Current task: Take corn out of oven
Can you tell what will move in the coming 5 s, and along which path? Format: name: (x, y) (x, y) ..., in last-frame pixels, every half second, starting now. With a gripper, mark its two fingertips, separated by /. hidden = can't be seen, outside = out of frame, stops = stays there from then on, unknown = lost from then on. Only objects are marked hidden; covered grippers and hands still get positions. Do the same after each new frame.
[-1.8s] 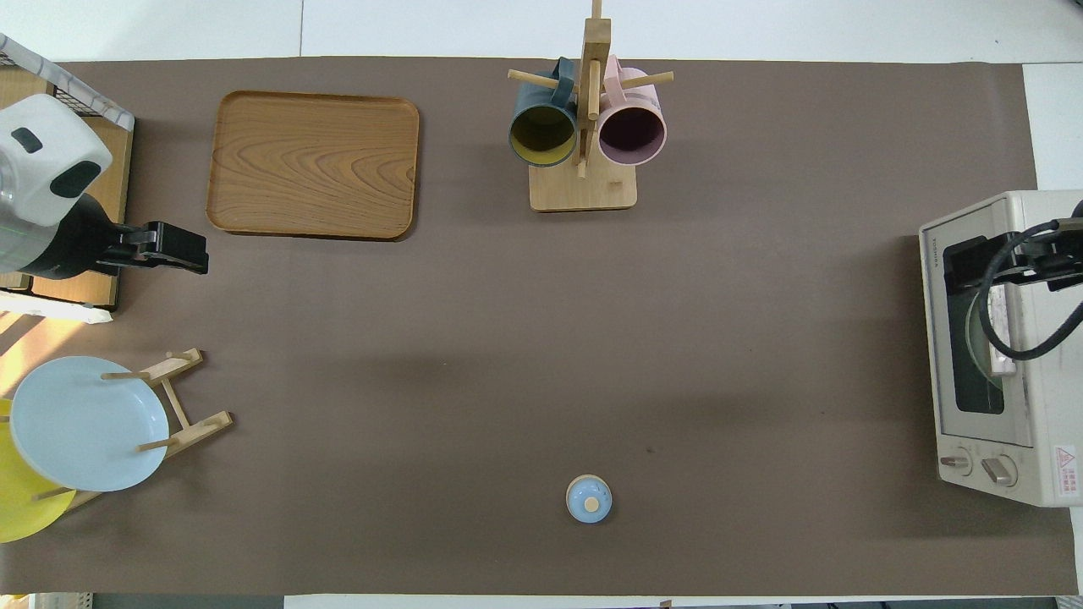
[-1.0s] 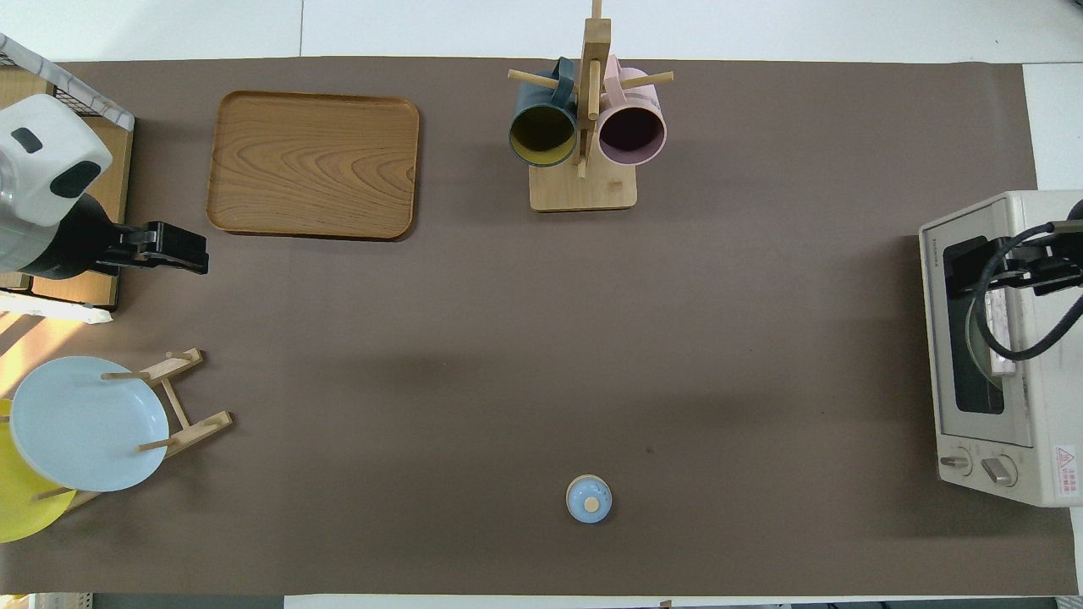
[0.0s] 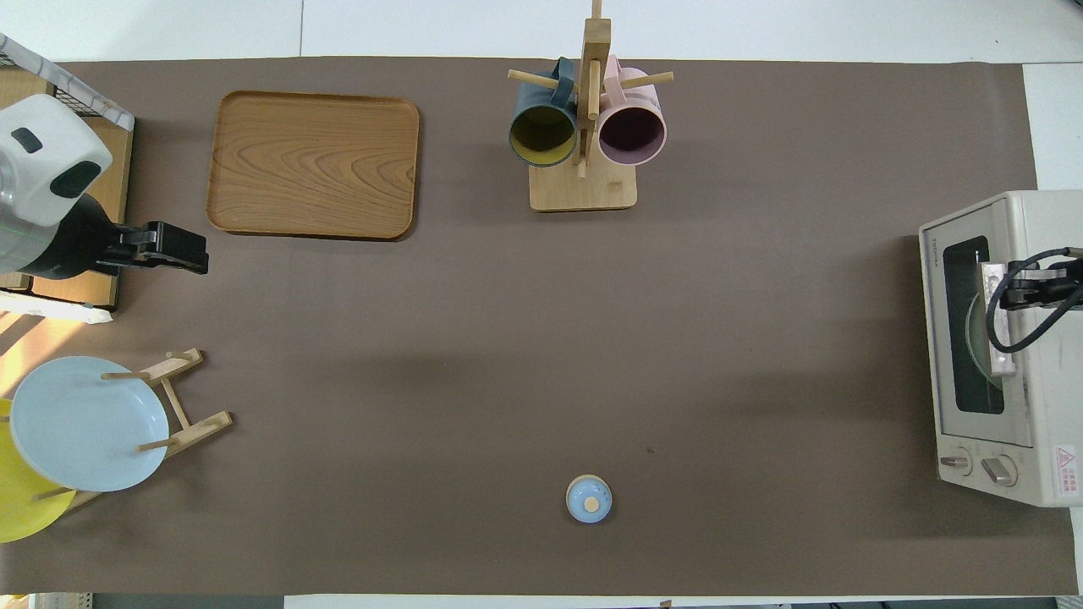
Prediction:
toaster oven door: (971, 321) (971, 321) (971, 321) (971, 321) (961, 323) (923, 327) (889, 329) (878, 332) stops
robot's right gripper: (1008, 299)/(1008, 299) (1017, 308)/(1017, 308) (1007, 309)/(1006, 309) (1004, 309)/(1003, 309) (979, 310)/(978, 310) (908, 310)/(907, 310) (827, 310)/(826, 310) (811, 314)/(811, 314) (811, 314)/(809, 314) (858, 296)/(806, 295) (915, 309)/(864, 306)

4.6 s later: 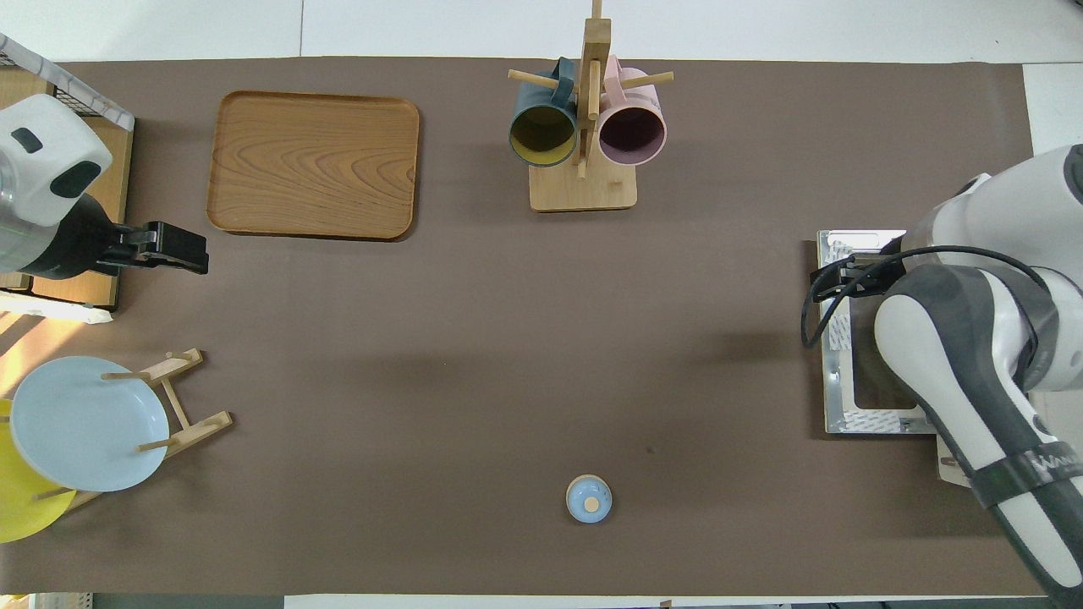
light green plate: hidden hidden (963, 332) (940, 320) (915, 308) hidden (612, 342) hidden hidden (584, 347) (584, 347)
yellow corn cob: hidden hidden (963, 325) (934, 316) (902, 306) hidden (632, 336) hidden hidden (596, 343) (596, 343)
robot's left gripper: (197, 259)/(111, 262) (198, 260)/(113, 262) (198, 259)/(112, 262) (197, 259)/(111, 262) (197, 259)/(111, 262) (197, 259)/(111, 262) (197, 259)/(111, 262) (197, 257)/(111, 259) (248, 251)/(165, 251) (433, 276)/(358, 276) (576, 316)/(509, 317)
robot's right gripper: (880, 296)/(818, 294) (908, 311)/(864, 308) (914, 322)/(875, 321) (903, 330)/(896, 330) (819, 323)/(817, 324) (654, 335)/(652, 336) (541, 343)/(539, 343) (538, 332)/(510, 329) (637, 295)/(630, 295) (763, 310)/(762, 310) (793, 321)/(793, 321)

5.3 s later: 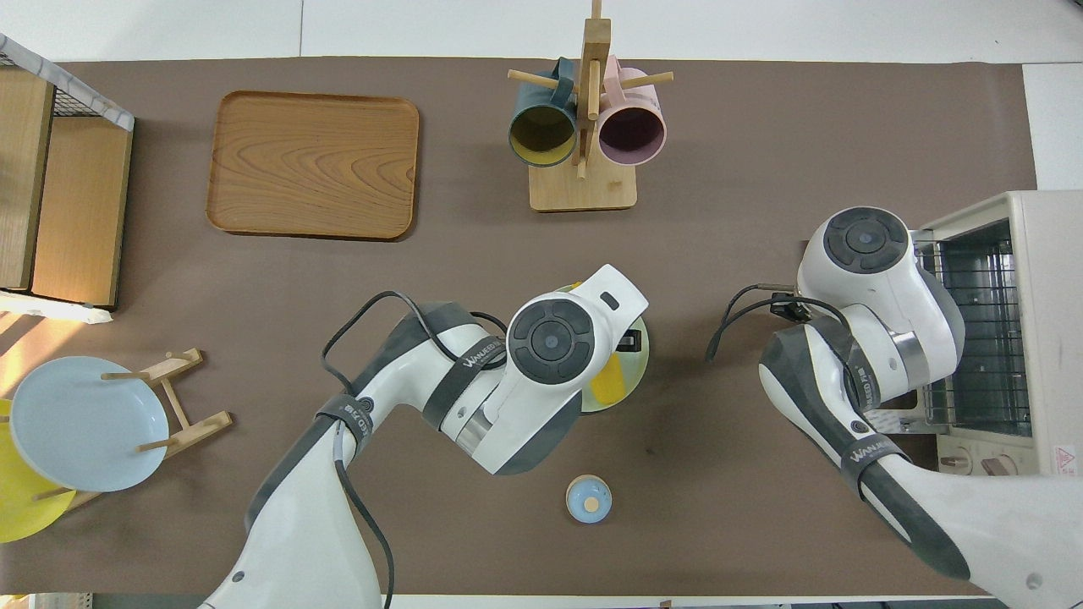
toaster oven door: (877, 332) (895, 329) (971, 321) stops
yellow corn cob: (596, 343) (596, 343) (596, 343) (595, 340) (505, 297) (305, 212) (244, 186) (299, 155) stops
robot's left gripper: (614, 336)/(552, 335) (627, 348)/(566, 346) (623, 349)/(564, 348) (612, 346)/(579, 346) (542, 303)/(506, 305) (326, 217)/(289, 219) (279, 170)/(245, 171) (320, 156)/(289, 158) (325, 146)/(270, 148) (265, 131)/(196, 137) (165, 189)/(77, 196)
robot's right gripper: (813, 320)/(812, 320) (840, 314)/(840, 315) (980, 302)/(979, 302) (997, 297)/(996, 297) (973, 279)/(958, 279) (991, 279)/(910, 283) (993, 278)/(904, 281) (985, 276)/(896, 281) stops

